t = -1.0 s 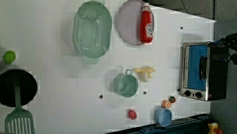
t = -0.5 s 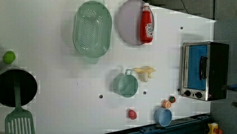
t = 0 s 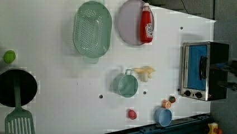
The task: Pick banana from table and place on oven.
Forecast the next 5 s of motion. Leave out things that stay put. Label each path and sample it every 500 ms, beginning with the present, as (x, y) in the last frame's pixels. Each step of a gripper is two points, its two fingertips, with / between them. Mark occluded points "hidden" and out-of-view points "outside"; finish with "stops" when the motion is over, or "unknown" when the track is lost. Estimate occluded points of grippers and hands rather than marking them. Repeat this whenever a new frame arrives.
peeled toy banana: (144, 73) (144, 73) (144, 73) (144, 73) (143, 73) (158, 71) (188, 66) (224, 68) (229, 76) (225, 81) (223, 74)
black two-finger gripper: (210, 66)/(217, 83) (166, 64)/(176, 76) (152, 69)/(161, 80) (145, 68)/(153, 76) (142, 68)/(147, 74) (158, 66)/(162, 72) (189, 60)/(194, 67) (227, 61)/(232, 69) (230, 70)/(234, 77) (226, 76)/(230, 81) (226, 67)/(232, 73)

